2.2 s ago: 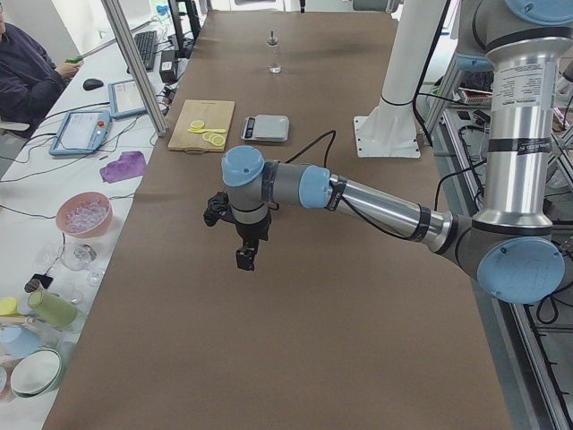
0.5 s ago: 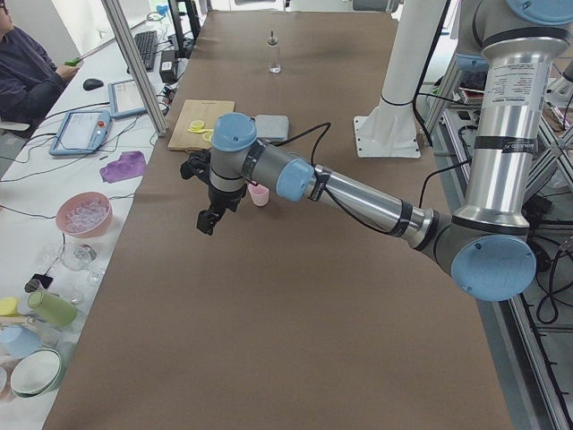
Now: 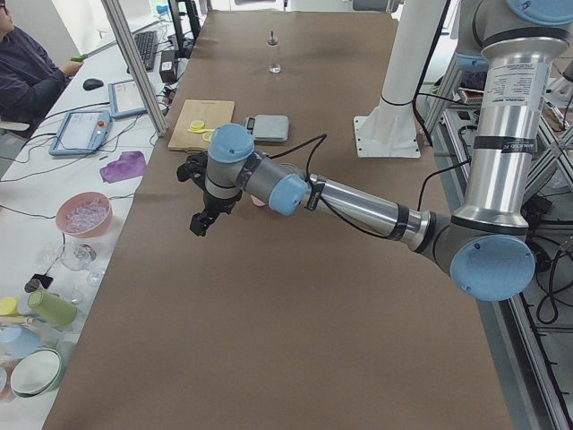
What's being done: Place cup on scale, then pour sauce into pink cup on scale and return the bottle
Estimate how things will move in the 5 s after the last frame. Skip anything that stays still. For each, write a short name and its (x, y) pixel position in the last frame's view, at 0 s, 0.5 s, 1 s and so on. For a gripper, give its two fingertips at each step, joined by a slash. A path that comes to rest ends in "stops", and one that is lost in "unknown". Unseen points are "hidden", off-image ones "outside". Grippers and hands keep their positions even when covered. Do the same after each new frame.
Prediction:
pink cup: (259, 193) (259, 193) (259, 193) (259, 193) (259, 193) (259, 193) (259, 193) (256, 185) (254, 177) (255, 158) (261, 120)
left gripper: (201, 235)/(193, 229) (214, 224)/(211, 218) (227, 213)/(228, 207) (240, 204)/(243, 197) (250, 199)/(253, 191) (253, 197)/(256, 189) (253, 196)/(255, 189) (251, 188)/(253, 182) (249, 180)/(251, 174) (251, 161)/(252, 155) (260, 123)/(260, 116)
right gripper: (286, 6)/(285, 3) (286, 10)/(285, 6) (287, 14)/(285, 9) (288, 18)/(285, 12) (289, 21)/(283, 14) stops

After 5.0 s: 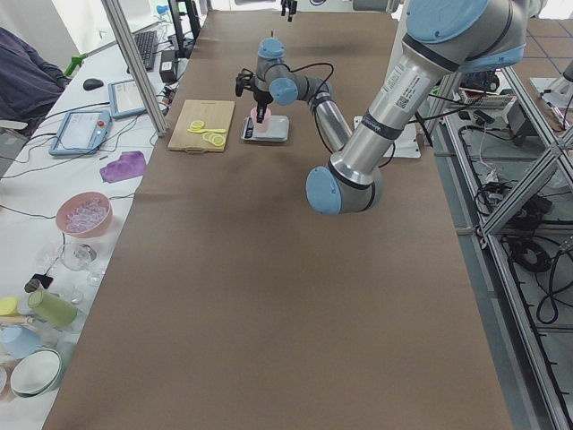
left gripper: (260, 123)/(260, 116) (263, 120)/(263, 114) (266, 118)/(266, 112) (268, 117)/(268, 111) (268, 118)/(268, 111) (266, 118)/(267, 111) (260, 119)/(261, 112) (236, 161)/(233, 154) (212, 202)/(205, 196) (200, 240)/(192, 233) (195, 275)/(188, 267)
right gripper: (290, 21)/(283, 16) (290, 22)/(283, 16) (290, 22)/(283, 16) (290, 22)/(283, 16) (290, 22)/(283, 16) (289, 22)/(283, 16) (288, 22)/(281, 15) (289, 24)/(279, 19) (291, 26)/(277, 23) (289, 28)/(274, 26) (287, 30)/(272, 28)

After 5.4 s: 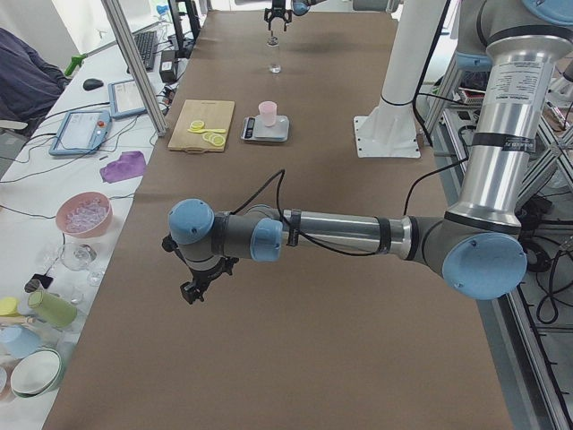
right gripper: (285, 31)/(269, 30) (283, 36)/(267, 35) (282, 42)/(267, 41) (283, 49)/(267, 47) (283, 51)/(267, 49) (282, 52)/(266, 50) (282, 53)/(266, 51) (282, 53)/(266, 52) (282, 53)/(267, 51) (285, 51)/(271, 48) (289, 49)/(276, 46)

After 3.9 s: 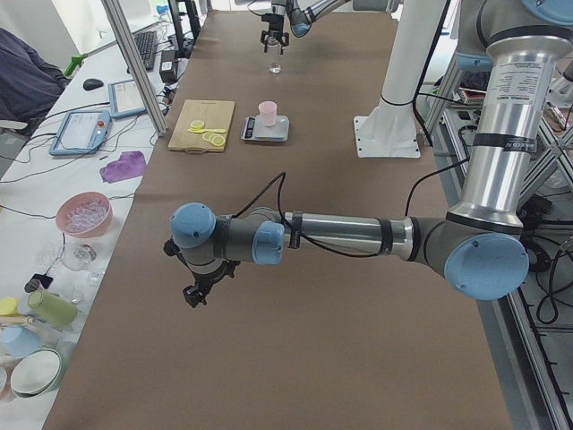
right gripper: (281, 54)/(266, 52) (285, 52)/(270, 49) (288, 49)/(275, 46) (290, 45)/(278, 41) (290, 40)/(280, 35) (289, 34)/(283, 29) (289, 36)/(284, 30) (290, 39)/(285, 33) (290, 42)/(286, 36) (290, 47)/(286, 39) (290, 52)/(286, 43)

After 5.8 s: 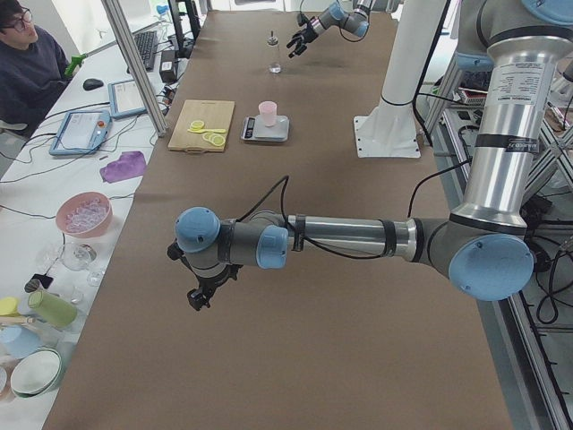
right gripper: (289, 57)/(286, 47) (288, 59)/(286, 49) (286, 60)/(284, 50) (285, 61)/(283, 51) (284, 63)/(281, 52) (278, 64)/(276, 53) (275, 65)/(274, 54) (273, 65)/(272, 55) stops

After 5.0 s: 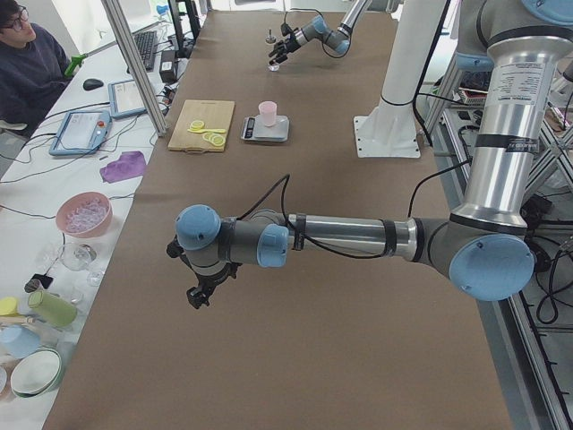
clear glass sauce bottle: (272, 53) (269, 49) (266, 45) (264, 45) (265, 54) (267, 60) (269, 63) (271, 65) (272, 67) stops
left gripper: (197, 308)/(190, 300) (198, 310)/(190, 301) (198, 311)/(191, 302) (199, 310)/(192, 302) (201, 306)/(193, 297) (207, 306)/(201, 299) (221, 315)/(217, 308) (234, 324)/(233, 317) (244, 330)/(245, 324) (250, 333)/(251, 326) (256, 336)/(257, 329)
right gripper: (269, 64)/(269, 56) (267, 61)/(266, 52) (264, 58)/(263, 47) (262, 58)/(261, 46) (263, 66)/(261, 53) (264, 71)/(263, 57) (267, 73)/(265, 59) (270, 74)/(268, 61) (273, 76)/(270, 62) stops

